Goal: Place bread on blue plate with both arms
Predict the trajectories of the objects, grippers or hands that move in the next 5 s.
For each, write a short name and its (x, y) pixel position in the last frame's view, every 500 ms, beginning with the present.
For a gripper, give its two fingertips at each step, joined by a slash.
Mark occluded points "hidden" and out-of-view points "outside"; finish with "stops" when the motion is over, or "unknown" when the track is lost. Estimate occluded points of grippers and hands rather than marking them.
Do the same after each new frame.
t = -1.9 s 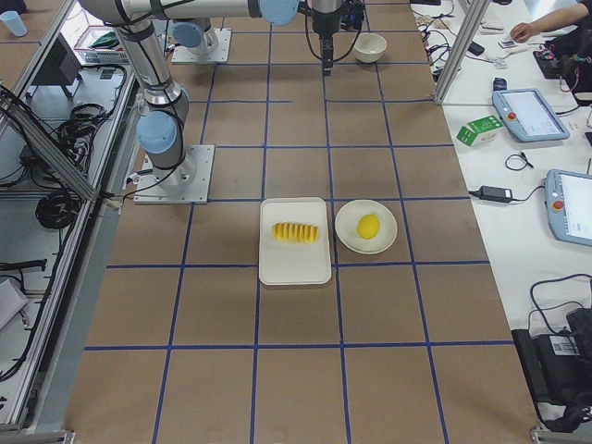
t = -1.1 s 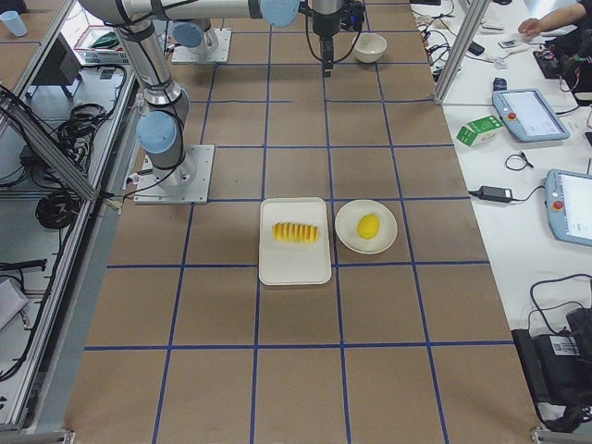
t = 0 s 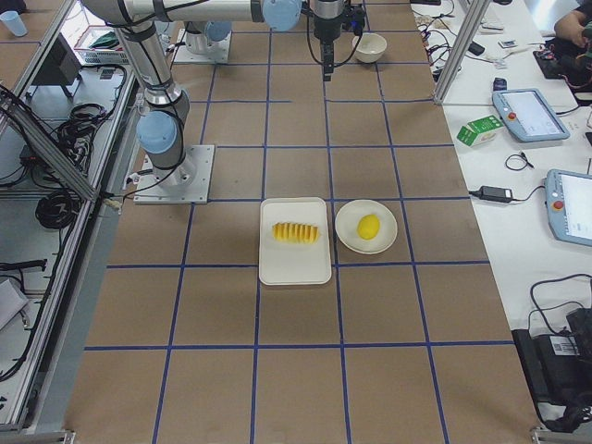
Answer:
right gripper: (327, 81)/(327, 76) (327, 110)/(327, 104) (326, 141)/(326, 134) (321, 173)/(322, 166) (316, 200)/(317, 193) (311, 228)/(312, 220) (303, 235)/(303, 228) (298, 237)/(299, 229) stops

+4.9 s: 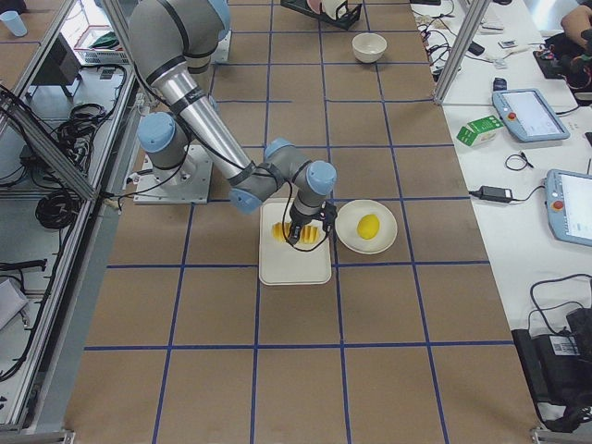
ridged yellow bread: (296, 232) (304, 227) (312, 222) (320, 192) (328, 154) (327, 129) (323, 106) (320, 84) (320, 74) (318, 79) (316, 83)
blue plate: (324, 4) (332, 12) (340, 20) (332, 48) (319, 82) (317, 88) stops
right gripper: (292, 242)/(294, 233) (301, 235)/(302, 227) (310, 228)/(311, 221) (318, 196)/(318, 190) (325, 158)/(325, 152) (324, 132)/(324, 127) (321, 109)/(320, 104) (318, 87)/(317, 82) (318, 78)/(317, 73) (317, 82)/(316, 77) (315, 87)/(314, 81)
left gripper: outside outside (331, 6)/(334, 5) (324, 33)/(325, 31) (314, 68)/(314, 64) (313, 64)/(313, 60) (313, 54)/(313, 50) (314, 44)/(314, 40) outside outside outside

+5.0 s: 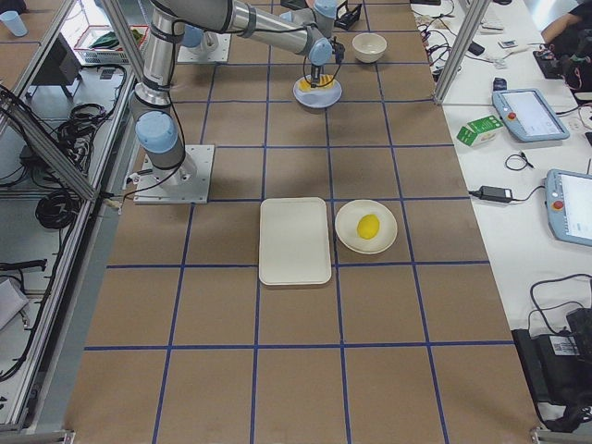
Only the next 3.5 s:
right gripper: (315, 87)/(314, 81) (316, 89)/(314, 83) (321, 86)/(319, 80) (331, 79)/(329, 73) (326, 82)/(326, 75) (322, 84)/(322, 78) stops

